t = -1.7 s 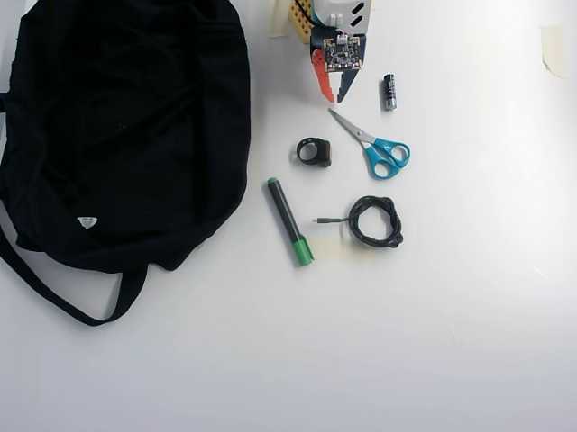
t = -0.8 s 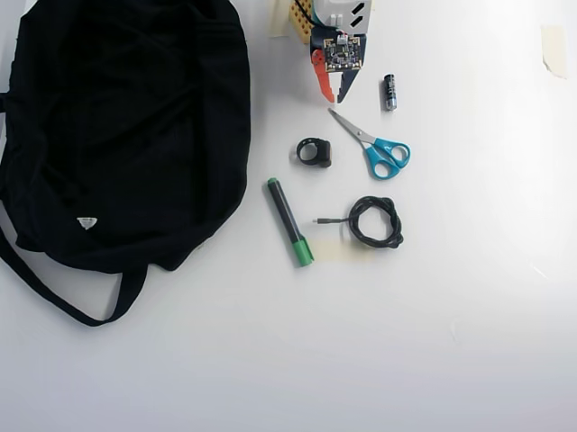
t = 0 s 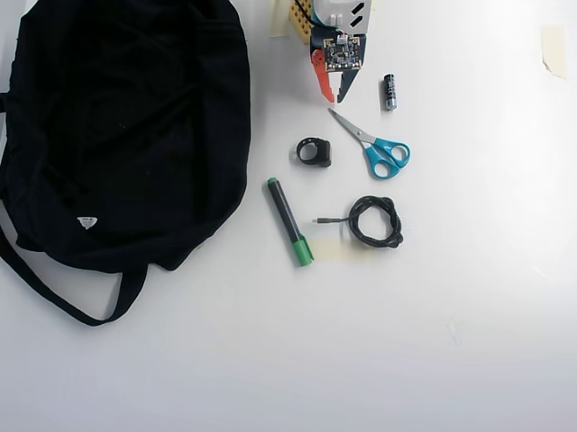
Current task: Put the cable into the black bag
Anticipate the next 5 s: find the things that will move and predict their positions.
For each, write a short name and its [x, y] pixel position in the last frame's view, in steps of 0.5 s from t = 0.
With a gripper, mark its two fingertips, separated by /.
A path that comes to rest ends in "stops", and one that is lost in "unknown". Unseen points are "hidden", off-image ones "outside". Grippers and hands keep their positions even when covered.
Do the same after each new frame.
gripper: [338, 100]/[338, 100] [338, 100]/[338, 100] [343, 114]/[343, 114] [362, 139]/[362, 139] [378, 180]/[378, 180] [385, 231]/[385, 231] [369, 261]/[369, 261] [366, 262]/[366, 262] [367, 262]/[367, 262] [349, 247]/[348, 247] [363, 197]/[363, 197]

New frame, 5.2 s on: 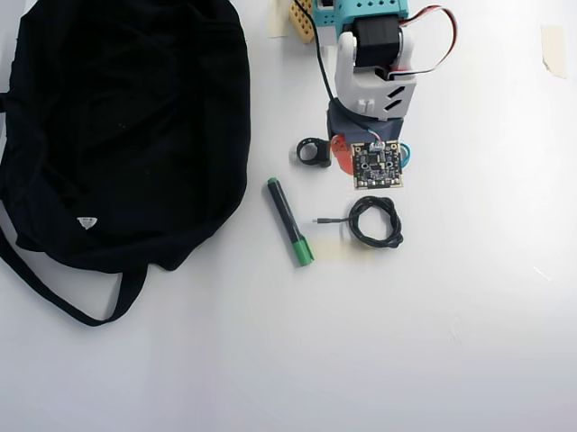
gripper: [359, 182]/[359, 182] [366, 174]/[366, 174] [370, 174]/[369, 174] [369, 177]/[369, 177] [370, 195]/[367, 196] [380, 199]/[360, 208] [387, 199]/[365, 211] [388, 210]/[361, 223] [386, 222]/[359, 235] [368, 227]/[341, 238] [365, 230]/[341, 238]

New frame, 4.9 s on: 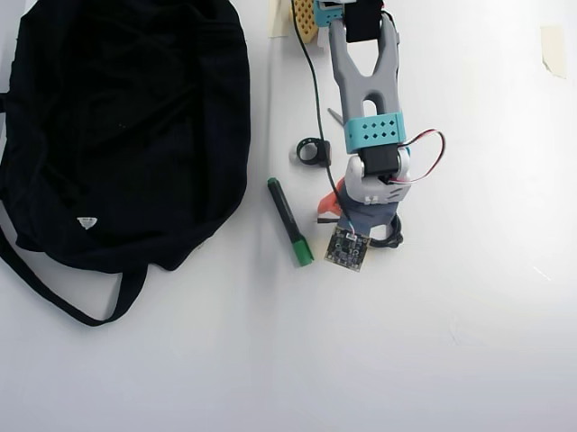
coiled black cable: [371, 221] [373, 228] [376, 222] [377, 207] [374, 184] [362, 155] [331, 132] [250, 125] [207, 112] [175, 96] [144, 80]
gripper: [366, 229]/[339, 240] [365, 229]/[360, 231] [365, 229]/[364, 229] [372, 205]/[371, 206] [373, 198]/[372, 199] [348, 158]/[346, 159] [321, 137]/[320, 138] [239, 128]/[238, 128] [134, 66]/[133, 65] [168, 88]/[141, 76] [331, 106]/[331, 106]

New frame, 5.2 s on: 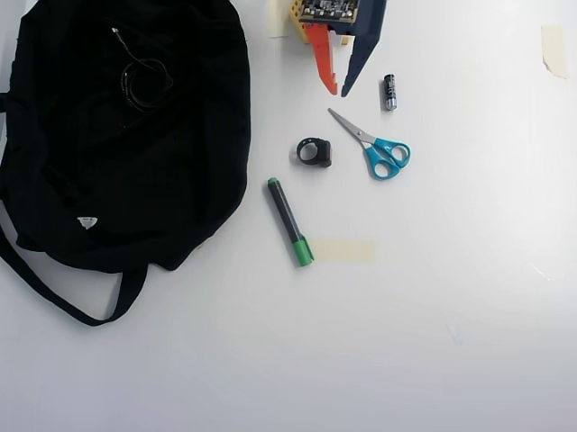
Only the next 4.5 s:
gripper: [339, 103]/[339, 103] [352, 95]/[352, 95] [345, 99]/[345, 99] [340, 100]/[340, 100] stops

